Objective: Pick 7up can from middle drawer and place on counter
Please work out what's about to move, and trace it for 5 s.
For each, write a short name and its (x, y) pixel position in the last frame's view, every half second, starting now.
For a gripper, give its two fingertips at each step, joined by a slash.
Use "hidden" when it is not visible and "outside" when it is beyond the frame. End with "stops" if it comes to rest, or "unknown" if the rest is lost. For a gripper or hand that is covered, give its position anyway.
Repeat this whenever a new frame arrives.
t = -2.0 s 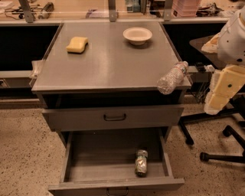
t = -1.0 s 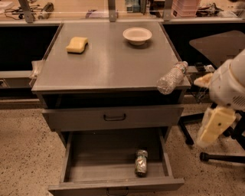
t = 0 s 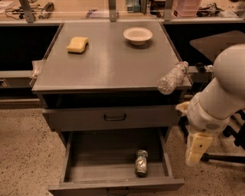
robot gripper: (176, 108)/(190, 163) (164, 121)/(185, 176) (161, 122)/(185, 176) (154, 131)/(185, 181) (150, 134)/(186, 181) (145, 139)/(181, 182) (127, 151)/(165, 181) (125, 156)/(165, 180) (124, 160)/(164, 174) (124, 162)/(163, 167) (126, 162)/(163, 163)

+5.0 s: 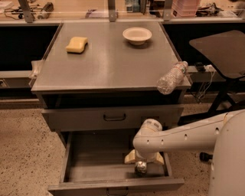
crumpled 7up can: (141, 163) (141, 163) (141, 163) (140, 163) (138, 163) (137, 164) (130, 161) (116, 157) (105, 152) (99, 142) (99, 136)
robot gripper: (126, 162)/(163, 163) (128, 162)/(157, 163) (129, 162)/(154, 163) (129, 162)/(151, 164) (131, 164)/(145, 165) (129, 164)/(145, 166) (121, 163)/(138, 164) (106, 158)/(125, 157) (95, 152)/(114, 150) (88, 142)/(109, 139) (88, 136)/(109, 132)

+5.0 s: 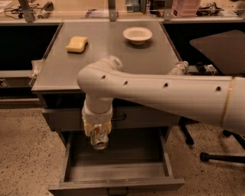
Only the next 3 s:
crumpled 7up can: (99, 136) (99, 111) (100, 86) (99, 63) (99, 57) (99, 58) (98, 60)
robot gripper: (88, 136)/(109, 132) (88, 111)/(110, 109) (88, 87)/(111, 86) (88, 63)/(110, 65) (89, 55)/(109, 61) (90, 56)/(108, 62) (89, 59)/(107, 64)

